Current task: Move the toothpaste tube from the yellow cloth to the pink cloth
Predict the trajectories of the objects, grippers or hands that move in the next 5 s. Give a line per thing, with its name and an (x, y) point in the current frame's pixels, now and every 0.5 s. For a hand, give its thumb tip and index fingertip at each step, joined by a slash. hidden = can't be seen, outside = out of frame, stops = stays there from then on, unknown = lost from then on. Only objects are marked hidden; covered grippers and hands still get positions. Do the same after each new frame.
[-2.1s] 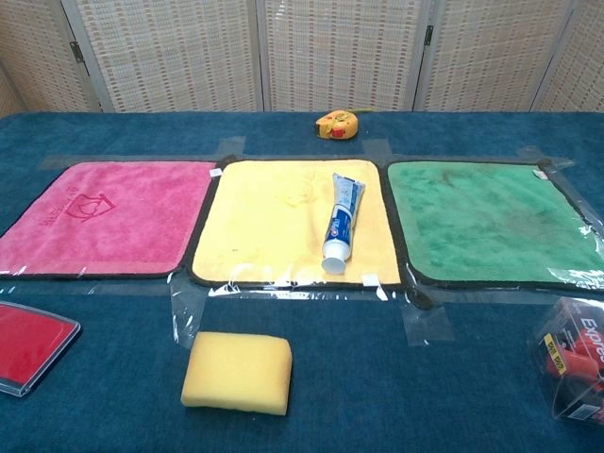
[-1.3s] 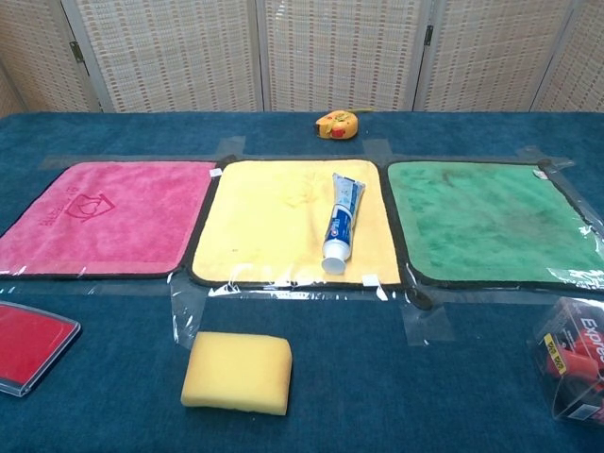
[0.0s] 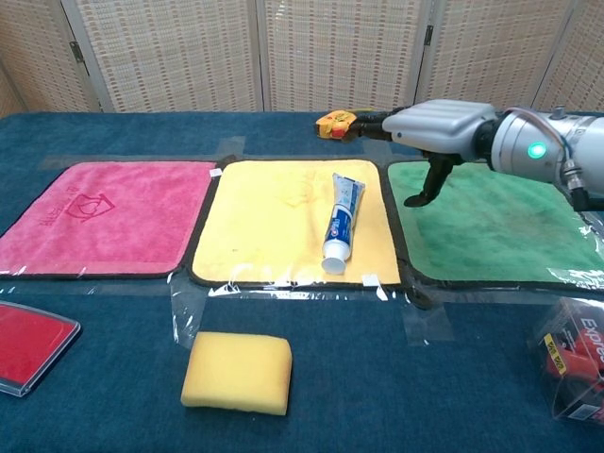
blue and white toothpaste tube: (342, 223) (342, 223) (336, 222) (310, 219) (285, 218) (296, 220) (295, 219) (294, 219) (264, 229) (242, 236) (252, 233)
right robot hand: (406, 203)/(343, 139) (377, 223)/(312, 160) (357, 225)/(291, 167) (320, 223)/(253, 167) (289, 211)/(222, 152) (292, 197)/(227, 133) (329, 199)/(268, 137) (317, 208)/(257, 150) (278, 214)/(214, 160) (249, 211)/(185, 152) (281, 194)/(218, 129)

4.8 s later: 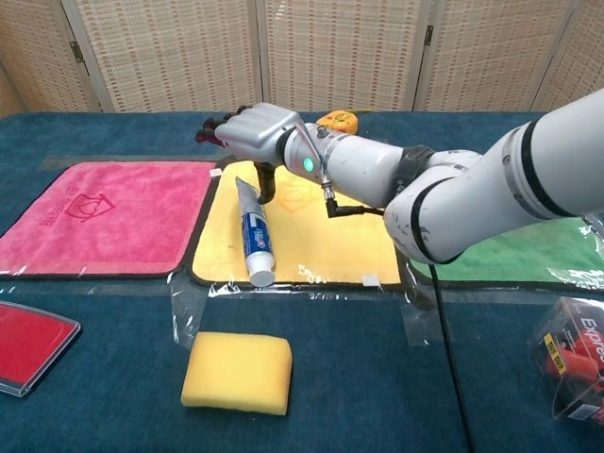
blue and white toothpaste tube: (255, 232) (248, 235) (248, 235) (248, 235) (248, 235) (248, 235) (248, 235) (237, 230) (193, 218) (150, 205) (143, 200)
left robot hand: outside outside (0, 127)/(9, 101) (79, 126)/(140, 108) (184, 169)/(248, 168) (241, 204)/(291, 213) (247, 229)/(284, 239) (231, 230)/(257, 244) (188, 211)/(207, 227) (142, 185)/(160, 201) (147, 173)/(166, 189)
right robot hand: (260, 202)/(197, 140) (313, 183)/(248, 113) (486, 141)/(420, 46) (587, 136)/(549, 37) outside outside outside outside outside outside outside

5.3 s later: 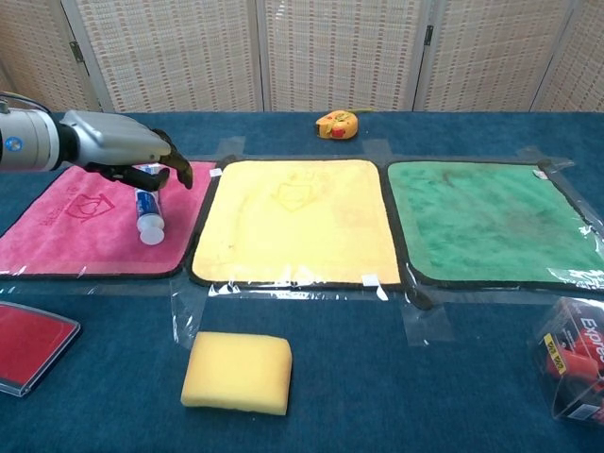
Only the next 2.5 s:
blue and white toothpaste tube: (148, 199) (151, 199) (120, 201) (112, 202) stops
left robot hand: (167, 171)/(189, 187) (163, 195)/(174, 210) (131, 196)/(138, 212) (104, 148)/(116, 165) (78, 90)/(98, 107) outside

